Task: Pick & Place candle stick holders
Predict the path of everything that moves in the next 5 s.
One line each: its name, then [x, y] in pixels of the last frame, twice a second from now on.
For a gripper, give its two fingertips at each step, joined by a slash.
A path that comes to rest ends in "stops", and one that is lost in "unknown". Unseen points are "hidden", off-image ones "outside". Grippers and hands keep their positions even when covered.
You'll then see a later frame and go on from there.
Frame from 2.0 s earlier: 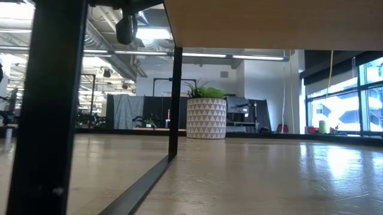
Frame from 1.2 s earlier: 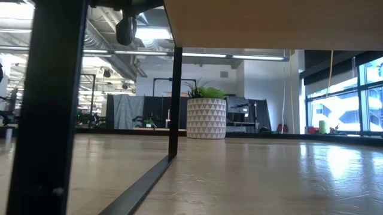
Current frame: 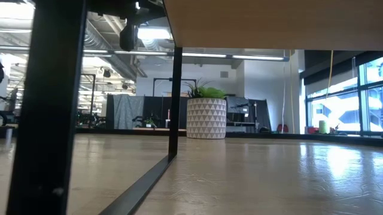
robot's left gripper: [171, 12]/[171, 12] [171, 12]/[171, 12] [170, 13]/[170, 13] [170, 13]/[170, 13] [171, 12]/[171, 12] [169, 16]/[169, 15] [170, 7]/[170, 7] [183, 17]/[183, 16] [188, 25]/[188, 25] stops
robot's right gripper: outside outside outside outside outside [337, 4]/[337, 4] [311, 22]/[311, 22] [279, 31]/[279, 31] [296, 42]/[296, 42] [312, 47]/[312, 47] [300, 56]/[300, 56]

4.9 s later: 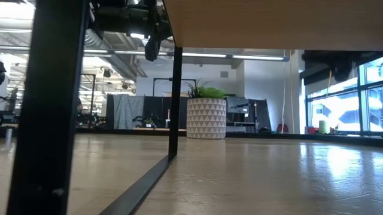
robot's left gripper: [187, 27]/[187, 27] [187, 27]/[187, 26] [187, 26]/[187, 26] [187, 22]/[187, 22] [186, 10]/[186, 10] outside outside outside [89, 9]/[89, 9] [87, 25]/[87, 25] [86, 46]/[86, 46]
robot's right gripper: [302, 50]/[302, 50] [297, 53]/[297, 53] [295, 64]/[295, 64] stops

